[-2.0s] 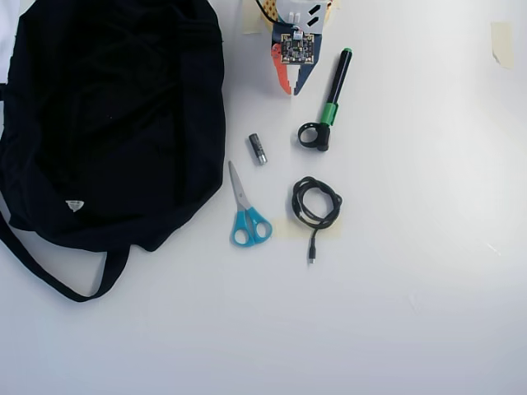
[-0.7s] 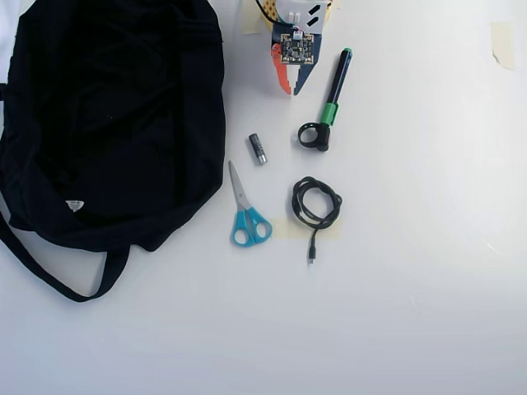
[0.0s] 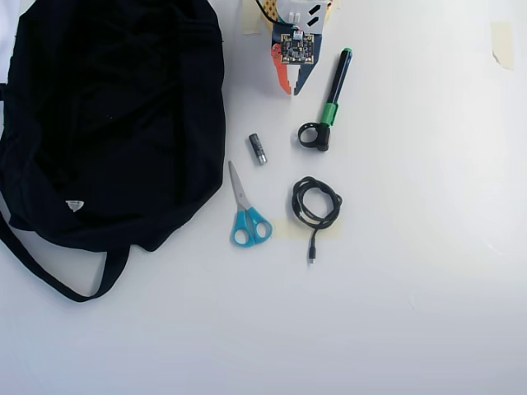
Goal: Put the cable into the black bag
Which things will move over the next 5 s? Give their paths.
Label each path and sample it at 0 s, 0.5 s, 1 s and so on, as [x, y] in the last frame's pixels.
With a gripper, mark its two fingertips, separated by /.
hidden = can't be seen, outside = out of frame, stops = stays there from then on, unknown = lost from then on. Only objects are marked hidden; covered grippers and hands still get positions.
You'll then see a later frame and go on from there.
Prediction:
gripper: [298, 97]/[298, 97] [297, 125]/[297, 125] [311, 166]/[311, 166] [317, 235]/[317, 235] [317, 234]/[317, 234] [312, 221]/[312, 221] [325, 156]/[325, 156] [339, 140]/[339, 140] [334, 150]/[334, 150] [317, 182]/[317, 182] [322, 186]/[322, 186]

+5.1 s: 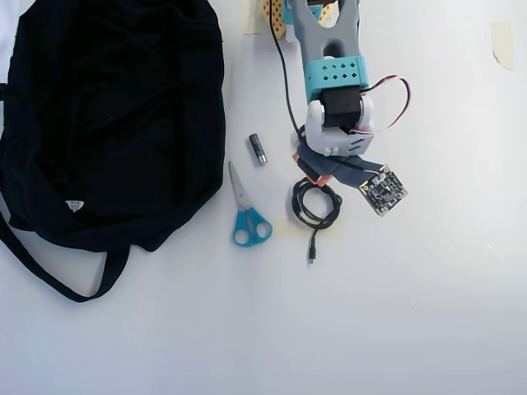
coiled black cable: [316, 209] [316, 209] [316, 209] [316, 209] [316, 209] [316, 209] [317, 207] [317, 206] [321, 202] [329, 196] [333, 195]
gripper: [330, 189]/[329, 189] [335, 198]/[329, 209] [334, 209]/[327, 222] [328, 211]/[312, 235] [328, 211]/[312, 235] [326, 208]/[310, 233] [323, 208]/[308, 232] [323, 208]/[308, 232] [323, 208]/[314, 222] [322, 208]/[322, 208] [322, 208]/[322, 208]

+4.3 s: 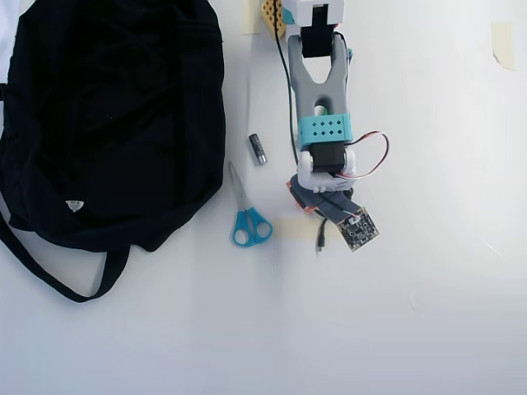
coiled black cable: [328, 197] [332, 196] [335, 195] [342, 195] [361, 201] [379, 208] [370, 201] [314, 176] [258, 150] [206, 120] [159, 82]
gripper: [322, 208]/[320, 211] [322, 208]/[322, 208] [323, 209]/[322, 210] [330, 210]/[330, 211] [344, 214]/[344, 214] [358, 216]/[358, 216] [358, 208]/[358, 209] [346, 178]/[345, 178] [254, 161]/[253, 161] [183, 133]/[183, 133] [89, 60]/[88, 60]

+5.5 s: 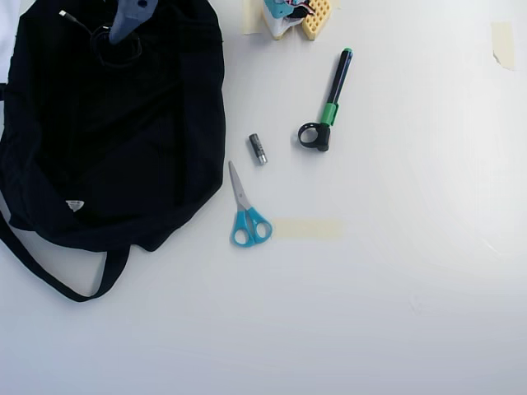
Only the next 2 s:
gripper: [107, 55]/[66, 19] [334, 104]/[334, 104] [338, 95]/[338, 95] [298, 102]/[298, 102] [299, 97]/[299, 97]

